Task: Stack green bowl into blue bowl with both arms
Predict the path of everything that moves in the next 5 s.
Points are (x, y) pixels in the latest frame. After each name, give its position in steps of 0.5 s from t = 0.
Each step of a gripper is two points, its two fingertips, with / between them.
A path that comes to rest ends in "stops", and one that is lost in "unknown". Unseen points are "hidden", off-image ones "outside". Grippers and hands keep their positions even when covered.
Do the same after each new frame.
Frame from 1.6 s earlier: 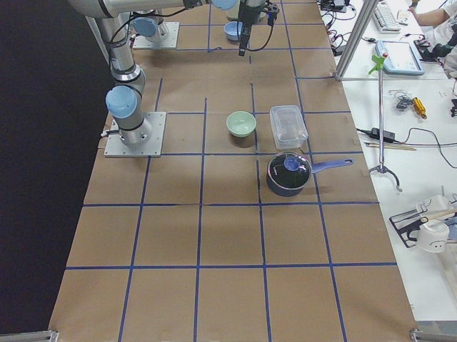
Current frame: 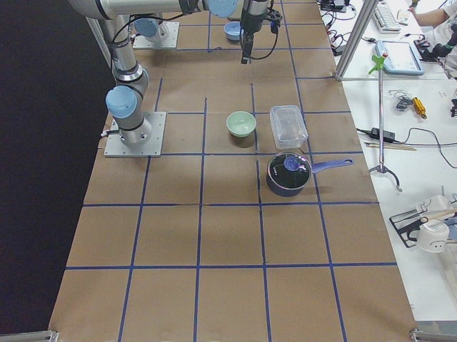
green bowl: (241, 124) (241, 124) (241, 124) (241, 124) (241, 124) (243, 123) (246, 120) (249, 109) (252, 90) (251, 81) (251, 76)
blue bowl: (235, 31) (235, 31) (235, 31) (235, 31) (235, 31) (238, 31) (245, 33) (249, 34) hidden hidden hidden
right gripper: (244, 63)/(245, 61) (243, 90)/(244, 87) (242, 116)/(243, 113) (241, 132)/(241, 128) (238, 139)/(239, 134) (239, 140)/(239, 135) (244, 133)/(245, 130) (249, 121)/(249, 119) (252, 102)/(252, 100) (251, 93)/(251, 91) (251, 88)/(251, 86)
left gripper: outside outside (234, 27)/(234, 24) (234, 30)/(234, 27) (234, 36)/(234, 33) (237, 40)/(237, 36) (244, 40)/(244, 38) (250, 48)/(250, 45) (251, 63)/(251, 61) (250, 71)/(250, 69) (249, 72)/(249, 70)

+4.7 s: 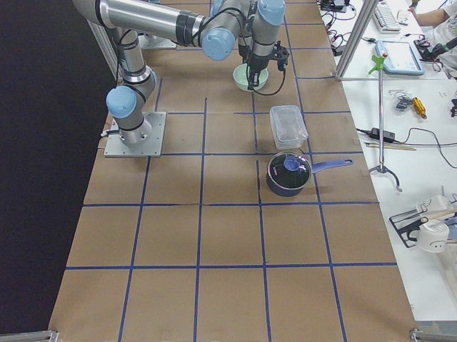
green bowl: (251, 77) (251, 74) (252, 65) (252, 56) (253, 54) (254, 58) (255, 62) (255, 67) stops
right gripper: (251, 89)/(251, 87) (251, 85)/(251, 83) (251, 76)/(251, 74) (251, 66)/(251, 64) (251, 63)/(251, 61) (252, 67)/(252, 65) (253, 70)/(253, 68) (254, 72)/(254, 70) (254, 71)/(254, 68) (249, 64)/(250, 61) (239, 62)/(240, 59)

